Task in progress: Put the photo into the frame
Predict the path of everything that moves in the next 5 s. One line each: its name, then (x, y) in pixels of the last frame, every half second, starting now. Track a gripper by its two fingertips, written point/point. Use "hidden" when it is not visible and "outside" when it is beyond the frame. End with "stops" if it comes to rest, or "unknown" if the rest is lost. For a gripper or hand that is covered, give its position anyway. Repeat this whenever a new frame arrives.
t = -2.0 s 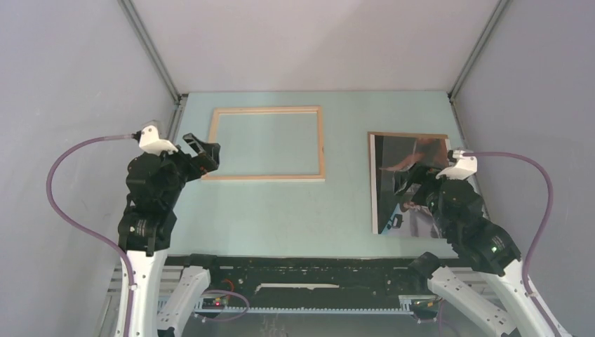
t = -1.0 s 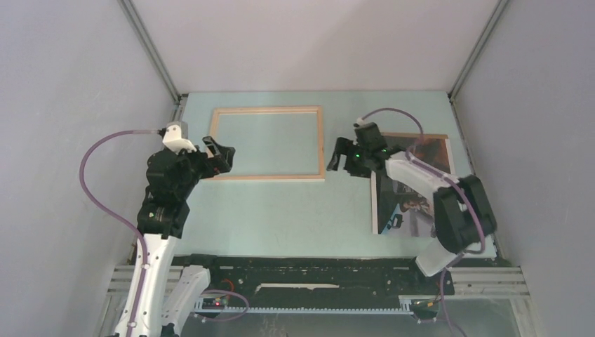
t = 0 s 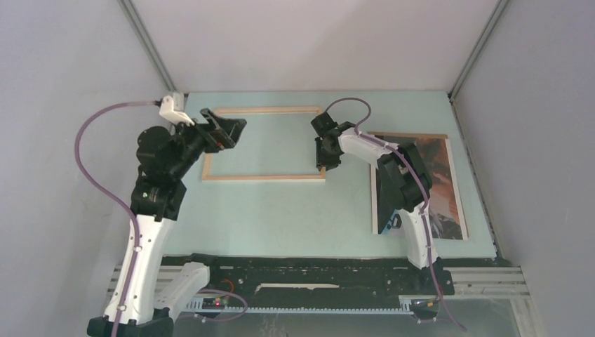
wooden picture frame: (266, 142) (271, 153) (273, 157) stops
robot's left gripper: (222, 123)/(244, 119) (228, 110)/(251, 107) (230, 117)/(254, 114) (234, 116)/(256, 115) (241, 119)/(262, 117) (255, 125)/(276, 124) (327, 180)/(349, 184) (357, 200)/(374, 201) (367, 203)/(387, 204) (375, 198)/(396, 201) (365, 195)/(387, 195)
robot's right gripper: (321, 169)/(327, 169) (330, 180)/(334, 180) (324, 177)/(346, 175) (391, 168)/(413, 179) (448, 178)/(462, 200) (444, 183)/(457, 204) (423, 185)/(438, 205) (427, 188)/(442, 208) (475, 208)/(478, 234) stops

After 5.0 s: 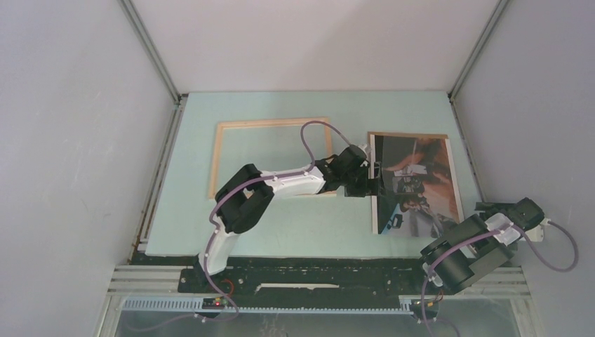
robot's left gripper: (365, 195)/(387, 194) (369, 195)/(390, 192) (365, 192)/(385, 187) (357, 194)/(377, 190) (362, 207)/(382, 203) (365, 213)/(384, 207) (369, 215)/(387, 209) (361, 216)/(381, 210) (368, 217)/(386, 210) (370, 213)/(388, 207) (378, 203)/(391, 197)
robot's right gripper: (478, 212)/(478, 236) (480, 214)/(480, 238) (459, 200)/(464, 223) (453, 195)/(461, 217) (459, 203)/(464, 225) (459, 197)/(464, 219) stops

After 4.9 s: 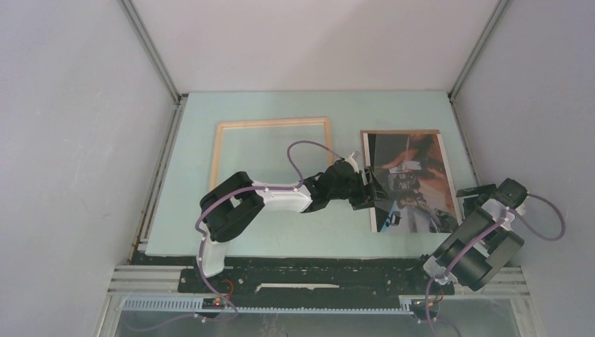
clear plastic sheet: (410, 182) (409, 182) (408, 180) (389, 180) (357, 187) (330, 194) (331, 195) (331, 195) (329, 195) (326, 195) (314, 191)
robot's left gripper: (378, 204)/(392, 198) (374, 198)/(384, 192) (381, 186)/(382, 186) (359, 182)/(359, 182) (293, 191)/(293, 191) (261, 203)/(281, 198) (282, 222)/(298, 212) (305, 221)/(315, 211) (311, 209)/(313, 205) (294, 198)/(294, 198) (271, 202)/(271, 202)
robot's right gripper: (458, 197)/(463, 219) (458, 197)/(463, 218) (456, 196)/(462, 218) (446, 180)/(458, 202) (372, 167)/(392, 174) (363, 172)/(382, 178) (361, 171)/(380, 176) (363, 173)/(382, 178) (363, 173)/(382, 178) (364, 171)/(382, 177) (360, 156)/(377, 163)

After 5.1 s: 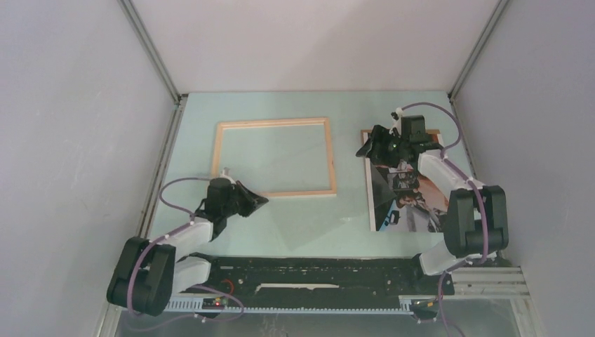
clear plastic sheet: (311, 190) (304, 186) (299, 182) (297, 179) (296, 176) (293, 173) (291, 170) (288, 168) (287, 167) (284, 164) (280, 158)
robot's left gripper: (266, 199)/(266, 199) (248, 200)/(248, 200) (244, 195)/(244, 195) (242, 189)/(242, 189) (239, 180)/(241, 179) (231, 172)/(237, 168) (221, 184)/(234, 172) (236, 200)/(249, 188) (235, 198)/(246, 188) (227, 181)/(237, 170) (222, 175)/(232, 164)
robot's right gripper: (359, 154)/(376, 161) (362, 149)/(374, 158) (357, 161)/(364, 169) (353, 167)/(356, 171) (353, 172)/(353, 172) (346, 162)/(346, 162) (345, 154)/(345, 154) (345, 155)/(345, 155) (342, 151)/(342, 151) (335, 144)/(335, 144) (332, 138)/(332, 138)

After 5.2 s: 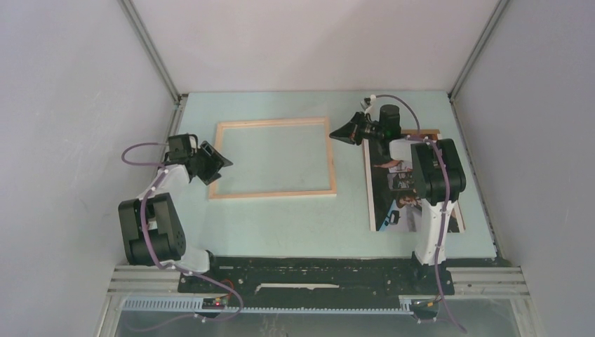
robot's left gripper: (221, 174)/(231, 163) (219, 175)/(228, 164) (219, 174)/(227, 163) (216, 171)/(226, 159) (216, 170)/(226, 158) (216, 167)/(226, 155) (215, 168)/(226, 155) (212, 168)/(223, 155) (209, 166)/(219, 152) stops
robot's right gripper: (330, 135)/(330, 135) (327, 133)/(327, 133) (327, 133)/(327, 133) (326, 133)/(326, 133) (326, 138)/(329, 142) (321, 141)/(324, 145) (315, 140)/(317, 144) (315, 140)/(315, 140) (313, 136)/(313, 136) (313, 136)/(313, 136) (312, 131)/(312, 131)

